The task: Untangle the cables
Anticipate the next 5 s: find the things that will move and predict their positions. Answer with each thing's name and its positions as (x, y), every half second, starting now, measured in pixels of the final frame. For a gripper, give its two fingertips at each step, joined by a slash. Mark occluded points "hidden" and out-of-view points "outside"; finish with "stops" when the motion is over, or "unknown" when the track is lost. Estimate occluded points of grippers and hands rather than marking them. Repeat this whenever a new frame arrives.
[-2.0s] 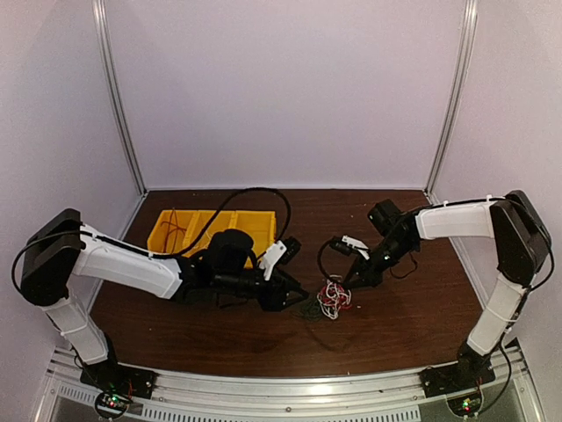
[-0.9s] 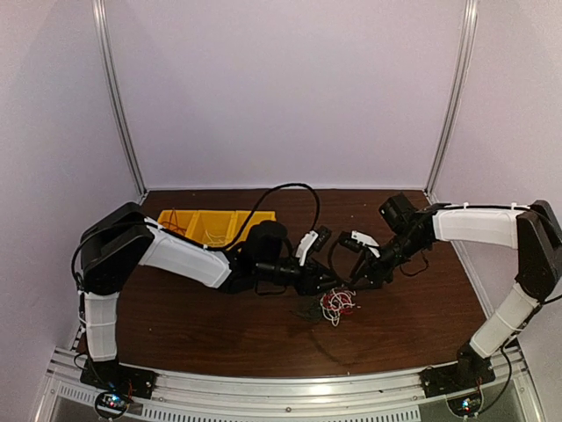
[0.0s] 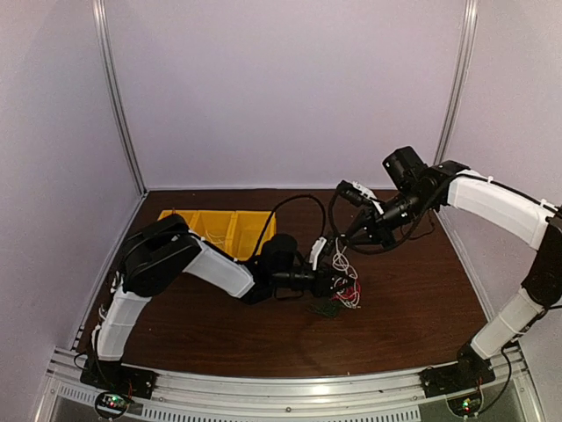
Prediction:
white cable: (342, 267) (349, 214) (379, 135) (410, 72) (388, 169) (348, 240) (340, 256) (326, 250) (250, 186) (216, 195) (209, 227)
white cable: (348, 293) (346, 269) (355, 264) (356, 282) (360, 287) stops
robot's left gripper: (350, 279)/(354, 282) (352, 277)/(354, 279) (348, 285)/(350, 286) (341, 286)/(346, 289) (334, 246)/(343, 254) (317, 213)/(333, 223) (331, 223)/(343, 230) (340, 224)/(340, 224) (257, 141)/(257, 141) (208, 167)/(209, 167) (209, 201)/(209, 201)
robot's right gripper: (343, 243)/(343, 243) (357, 135)/(357, 135) (407, 54)/(406, 54) (452, 18)/(452, 18) (410, 125)/(410, 125) (361, 197)/(361, 197) (353, 214)/(353, 213) (352, 220)/(354, 211) (376, 225)/(380, 215) (374, 242)/(379, 232) (375, 244)/(379, 234)

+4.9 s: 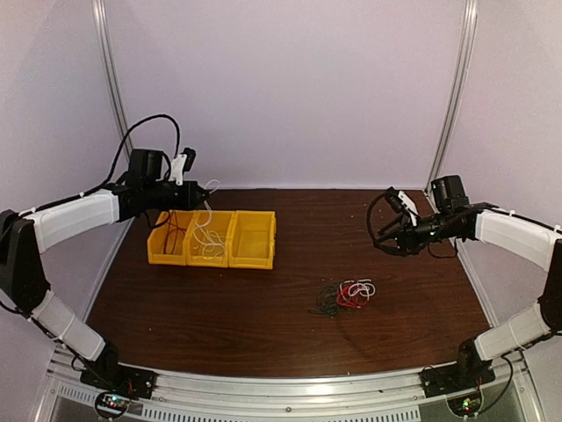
white cable: (208, 223) (211, 240) stops
white cable: (360, 288) (360, 288) (360, 288) (360, 288) (360, 288) (360, 289) (358, 282) (355, 243) (354, 176) (350, 201) (354, 233)
red cable: (351, 296) (351, 296) (351, 296) (351, 296) (351, 296) (351, 296) (349, 295) (332, 290) (355, 304) stops
robot's left gripper: (208, 195)/(208, 195) (215, 224)/(215, 224) (214, 237)/(214, 237) (206, 209)/(225, 208) (220, 206)/(241, 210) (234, 211)/(254, 217) (292, 230)/(310, 241) (365, 253)/(373, 262) (358, 267)/(361, 269) (330, 261)/(342, 271) (309, 245)/(324, 258)
robot's right gripper: (375, 244)/(379, 234) (374, 246)/(379, 236) (373, 248)/(378, 238) (371, 263)/(376, 254) (362, 281)/(364, 270) (361, 285)/(361, 279) (358, 275)/(358, 275) (358, 230)/(358, 230) (378, 152)/(378, 152) (371, 161)/(371, 161) (355, 212)/(355, 212)

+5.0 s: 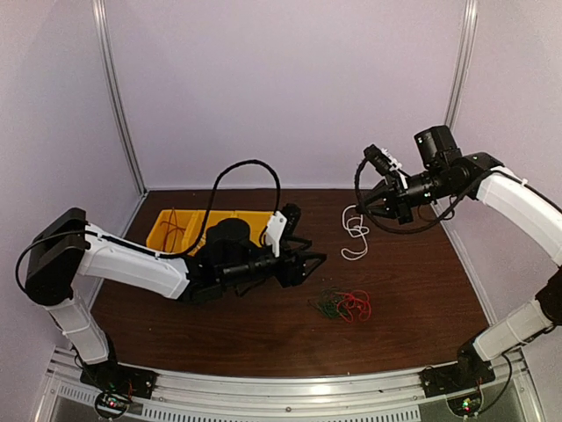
white cable: (355, 232) (345, 242) (331, 246) (265, 217) (222, 217) (217, 231) (215, 236) (212, 241) stops
robot's left gripper: (311, 243)/(325, 256) (327, 238)/(336, 247) (332, 242)/(332, 242) (252, 186)/(253, 186) (211, 210)/(211, 210) (210, 224)/(210, 224) (210, 230)/(210, 230) (201, 227)/(213, 225) (191, 224)/(208, 223) (245, 212)/(257, 220) (254, 233)/(266, 241)
robot's right gripper: (356, 210)/(356, 210) (345, 229)/(345, 229) (344, 236)/(343, 228) (373, 262)/(377, 247) (373, 262)/(378, 246) (372, 263)/(378, 247) (372, 266)/(377, 249) (372, 266)/(377, 250) (372, 267)/(377, 250) (353, 291)/(354, 278) (356, 301)/(356, 287)

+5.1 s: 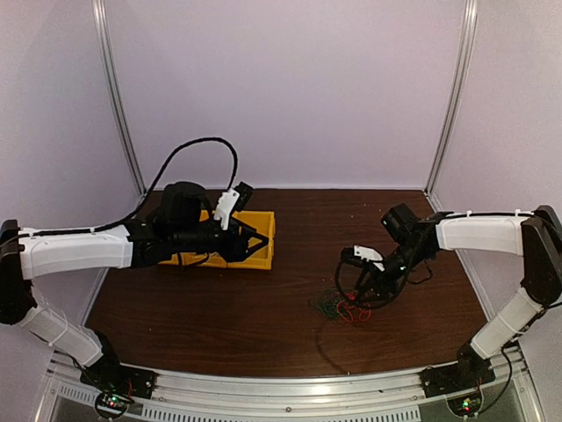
red cable: (354, 306) (352, 304) (354, 258) (358, 205) (362, 164) (362, 215) (354, 209) (353, 226) (348, 234) (308, 235) (239, 206)
dark green cable: (331, 304) (330, 303) (334, 307) (338, 314) (342, 319) stops
dark green cable: (331, 304) (330, 303) (334, 307) (338, 314) (342, 319) stops
robot's left gripper: (256, 232)/(267, 241) (274, 242)/(285, 252) (343, 253)/(350, 265) (352, 273)/(352, 273) (337, 288)/(337, 288) (313, 248)/(325, 257) (336, 232)/(347, 242) (354, 235)/(362, 243) (350, 264)/(350, 264) (286, 183)/(286, 183) (230, 153)/(230, 153)
robot's right gripper: (356, 301)/(356, 290) (353, 287)/(353, 287) (342, 240)/(342, 240) (365, 145)/(365, 145) (404, 68)/(404, 68) (383, 115)/(383, 115) (376, 141)/(376, 141) (373, 144)/(373, 144) (374, 145)/(374, 145) (358, 218)/(358, 209) (363, 249)/(363, 236)

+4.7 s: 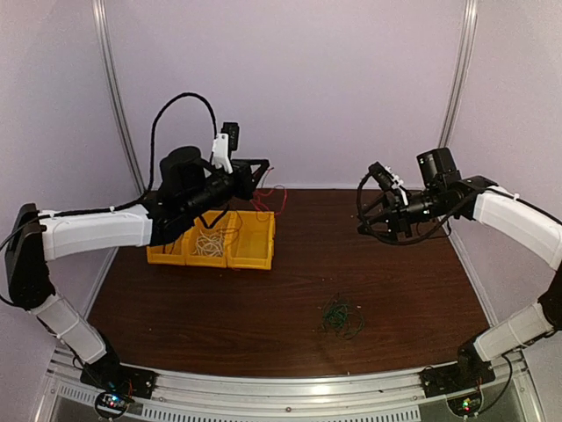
red cable: (257, 207) (223, 206) (186, 196) (154, 187) (159, 205) (172, 226) (172, 231) stops
robot's left gripper: (266, 163)/(266, 163) (199, 151)/(199, 151) (160, 142)/(160, 142) (136, 138)/(137, 138) (147, 159)/(147, 159) (159, 177)/(159, 177) (169, 203)/(169, 203) (171, 220)/(174, 220) (154, 200)/(167, 202) (202, 195)/(214, 202) (230, 236)/(240, 243)
robot's right gripper: (358, 231)/(358, 219) (372, 255)/(374, 243) (373, 251)/(375, 238) (372, 252)/(375, 240) (372, 255)/(375, 242) (372, 256)/(375, 243) (373, 257)/(376, 244) (373, 258)/(376, 244) (374, 259)/(376, 246) (355, 293)/(354, 280) (354, 309)/(352, 295)

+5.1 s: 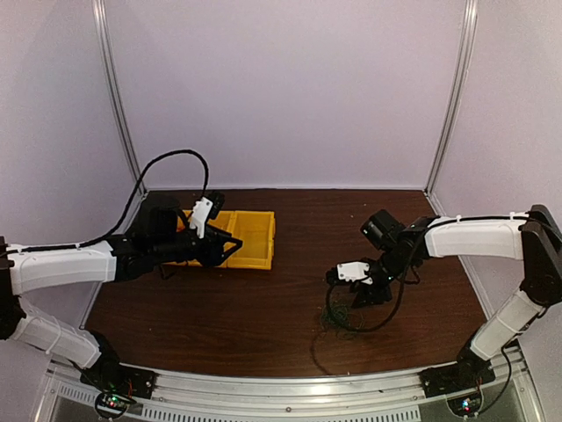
dark green cable: (340, 318) (336, 318) (329, 298) (320, 266) (312, 220) (339, 174) (347, 157) (363, 125) (409, 108) (453, 91) (407, 154)
dark green cable: (340, 318) (336, 318) (327, 308) (315, 293) (304, 280) (319, 277) (310, 268) (259, 242) (252, 270) (246, 297) (248, 282)
robot's left gripper: (231, 237)/(241, 243) (233, 235)/(243, 241) (251, 249)/(261, 259) (309, 262)/(318, 272) (304, 263)/(306, 264) (296, 273)/(300, 274) (273, 267)/(274, 267) (199, 292)/(199, 292) (182, 307)/(182, 307) (176, 314)/(176, 314) (203, 256)/(203, 256)
robot's right gripper: (353, 308)/(351, 293) (342, 306)/(340, 298) (335, 290)/(335, 290) (316, 265)/(316, 265) (338, 170)/(338, 170) (377, 107)/(377, 107) (386, 94)/(386, 94) (430, 63)/(430, 63) (455, 50)/(455, 50) (463, 50)/(463, 50) (431, 128)/(431, 128)

